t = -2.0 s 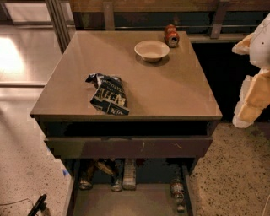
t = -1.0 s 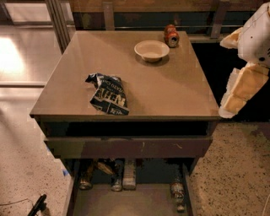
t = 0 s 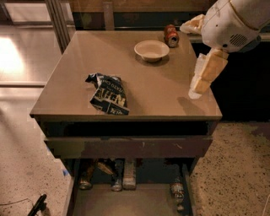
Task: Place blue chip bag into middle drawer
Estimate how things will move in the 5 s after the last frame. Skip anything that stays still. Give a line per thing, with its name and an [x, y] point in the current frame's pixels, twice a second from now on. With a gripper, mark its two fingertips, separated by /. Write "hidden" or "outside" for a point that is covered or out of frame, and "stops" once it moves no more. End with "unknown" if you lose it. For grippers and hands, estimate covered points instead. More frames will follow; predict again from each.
robot gripper: [181, 29]/[194, 96] [163, 27]/[183, 94] [154, 27]/[171, 90] [142, 29]/[158, 88] [143, 28]/[159, 88] [136, 39]/[154, 100] [127, 54]/[148, 115] [127, 54]/[148, 116] [130, 53]/[146, 116] [132, 52]/[146, 115] [134, 51]/[146, 113]

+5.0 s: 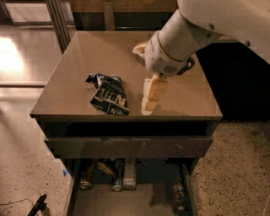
robot gripper: [134, 51]/[146, 113] [122, 48]/[133, 107] [113, 50]/[124, 107] [105, 54]/[116, 110] [96, 59]/[109, 113] [96, 60]/[106, 115] [99, 62]/[105, 114] [98, 67]/[102, 117] [98, 75]/[101, 113] [100, 83]/[100, 107] [100, 88]/[99, 103]

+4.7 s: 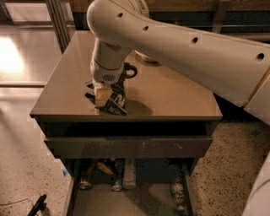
blue chip bag: [108, 93] [108, 92] [107, 92] [115, 89] [129, 88] [144, 87] [154, 89] [166, 92] [186, 96] [201, 114] [201, 124]
robot gripper: [100, 86]/[99, 105] [100, 88]/[99, 101] [99, 91]/[98, 98] [106, 85]/[105, 92] [119, 81]/[118, 89] [132, 76]/[131, 86] [142, 75]/[141, 86] [154, 77]/[152, 88] [172, 78]/[170, 93] [187, 98]/[184, 112] [188, 109]/[185, 122]

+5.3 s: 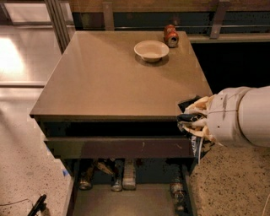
blue chip bag: [197, 126] [186, 150] [180, 166] [172, 176] [156, 186] [149, 191] [145, 193] [134, 199] [130, 202] stops
robot gripper: [185, 112]/[182, 124] [173, 138]/[172, 150] [167, 154]/[165, 166] [160, 163]/[158, 174] [145, 174]/[142, 184] [138, 179]/[136, 190] [135, 181]/[132, 192] [125, 189]/[122, 199] [121, 192]/[119, 202] stops

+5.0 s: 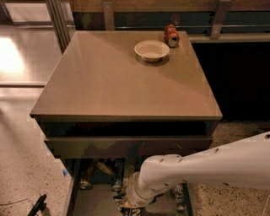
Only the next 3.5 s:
blue chip bag: [128, 202] [135, 201] [138, 201] [138, 202] [138, 204] [138, 204] [138, 204] [138, 208]
robot gripper: [121, 194]/[119, 203] [129, 191]/[127, 200] [132, 191]/[130, 199] [132, 193]/[130, 201] [133, 195]/[130, 204] [133, 195]/[130, 204] [133, 195]/[130, 204] [132, 194]/[130, 208]

